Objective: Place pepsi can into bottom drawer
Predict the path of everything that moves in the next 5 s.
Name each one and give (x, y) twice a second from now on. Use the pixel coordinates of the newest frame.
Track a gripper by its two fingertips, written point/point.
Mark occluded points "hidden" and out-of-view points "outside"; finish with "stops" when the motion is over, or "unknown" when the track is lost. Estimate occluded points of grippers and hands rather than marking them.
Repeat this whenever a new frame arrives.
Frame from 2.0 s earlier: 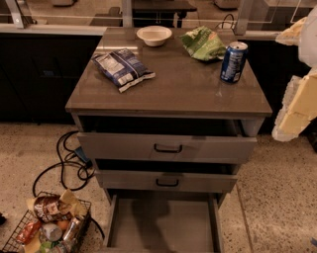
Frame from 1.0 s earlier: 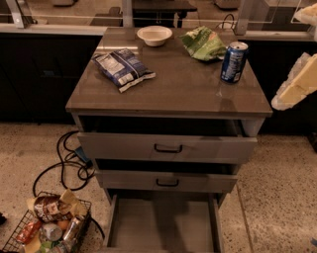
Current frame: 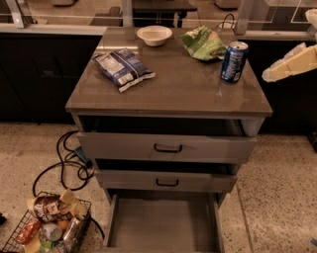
robot gripper: (265, 76)/(307, 14) (264, 74)/(306, 13) (260, 66)/(304, 12) (252, 60)/(296, 17) (249, 61)/(290, 28) (242, 62)/(280, 33) (235, 63)/(271, 38) (228, 68)/(260, 44) (225, 71)/(257, 47) (221, 71)/(249, 50) (220, 66)/(237, 53)

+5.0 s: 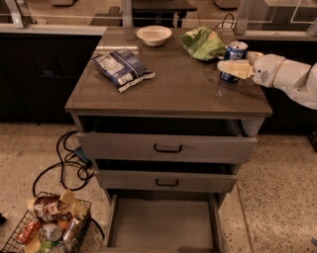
blue pepsi can: (234, 62) (231, 63) (230, 63) (234, 60) (245, 52) (258, 51) (267, 62) (268, 94) (265, 117) (263, 122) (260, 138)
robot gripper: (220, 66)/(237, 53) (221, 63)/(229, 55) (221, 63)/(228, 55) (224, 60)/(232, 52) (235, 53)/(243, 43) (247, 52)/(255, 42) (255, 64)/(264, 53) (256, 97)/(265, 85) (254, 120)/(263, 106) (252, 126)/(262, 112) (249, 143)/(259, 128)

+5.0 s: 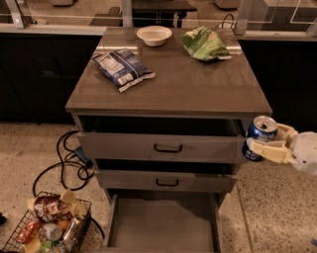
blue pepsi can: (260, 138) (250, 168) (236, 183) (223, 189) (214, 194) (197, 210) (181, 223) (176, 220) (166, 216) (155, 213) (147, 215)
robot gripper: (249, 143)/(259, 128) (239, 174)/(249, 158) (227, 191)/(236, 172) (215, 198)/(223, 179) (206, 204)/(214, 183) (190, 219)/(197, 200) (174, 231)/(181, 213) (169, 228)/(176, 210) (159, 224)/(165, 207) (149, 221)/(154, 204) (141, 223)/(145, 206)

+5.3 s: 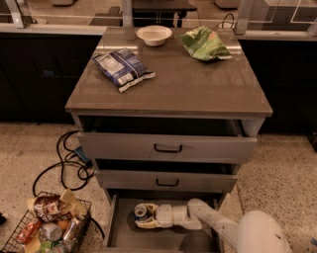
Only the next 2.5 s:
blue pepsi can: (141, 215) (142, 219) (142, 223) (142, 226) (141, 228) (140, 229)
robot gripper: (136, 224)/(140, 208) (136, 227)/(140, 211) (137, 230)/(141, 215) (136, 232)/(141, 217) (135, 236)/(140, 217) (135, 240)/(138, 217)

